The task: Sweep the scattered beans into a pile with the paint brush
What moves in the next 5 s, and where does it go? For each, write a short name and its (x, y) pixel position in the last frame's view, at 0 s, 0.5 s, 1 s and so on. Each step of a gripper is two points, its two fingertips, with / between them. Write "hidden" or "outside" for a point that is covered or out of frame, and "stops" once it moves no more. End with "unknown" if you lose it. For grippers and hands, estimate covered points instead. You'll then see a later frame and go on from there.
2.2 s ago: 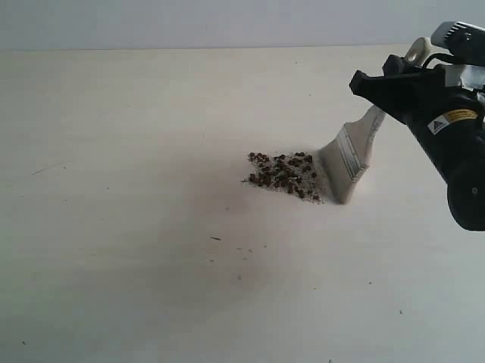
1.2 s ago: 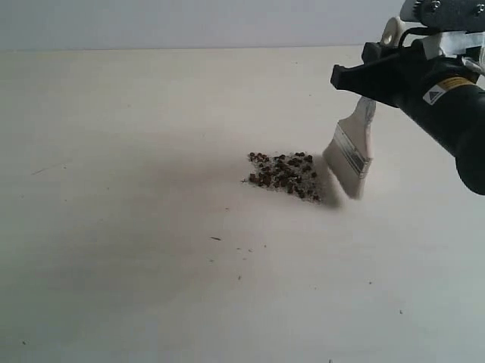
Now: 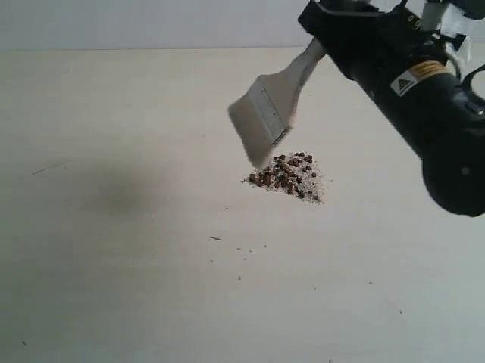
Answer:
white paint brush: (282, 92) (258, 132) (276, 141) (275, 133) (263, 135) (261, 136) (265, 123) (335, 100) hidden hidden (464, 156)
black robot gripper: (326, 17)/(341, 26) (293, 64)/(308, 72) (301, 70)/(315, 75) (299, 62)/(314, 67) (283, 68)/(297, 72) (276, 71)/(290, 74) (281, 53)/(295, 57) (341, 9)/(359, 15) outside outside outside

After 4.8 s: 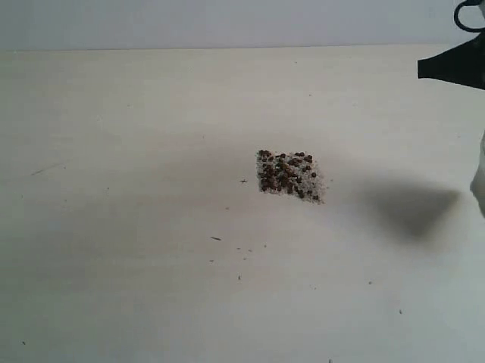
white paint brush: (483, 159) (432, 153) (399, 151) (380, 171) (363, 185) (350, 174) (340, 164) (346, 160) (374, 164) (412, 176) (397, 187)
black robot gripper: outside outside (411, 67)/(430, 77) (379, 91)/(398, 101) (350, 108)/(369, 119) (336, 98)/(354, 107) (326, 88)/(343, 97) (334, 83)/(351, 91) (353, 79)/(370, 88) (366, 88)/(377, 103) (360, 101)/(359, 115)

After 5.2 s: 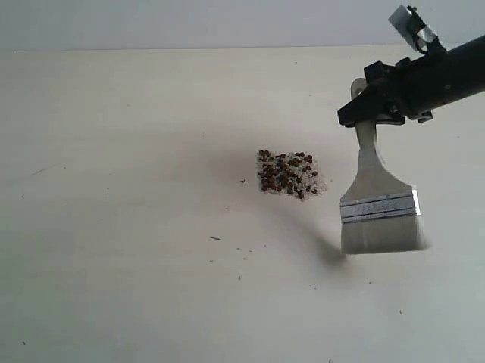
white paint brush: (377, 191) (375, 195) (377, 199) stops
black robot gripper: (353, 107)/(346, 119) (354, 117)/(352, 128) (366, 122)/(386, 129) (401, 104)/(424, 104) outside outside outside outside outside outside outside

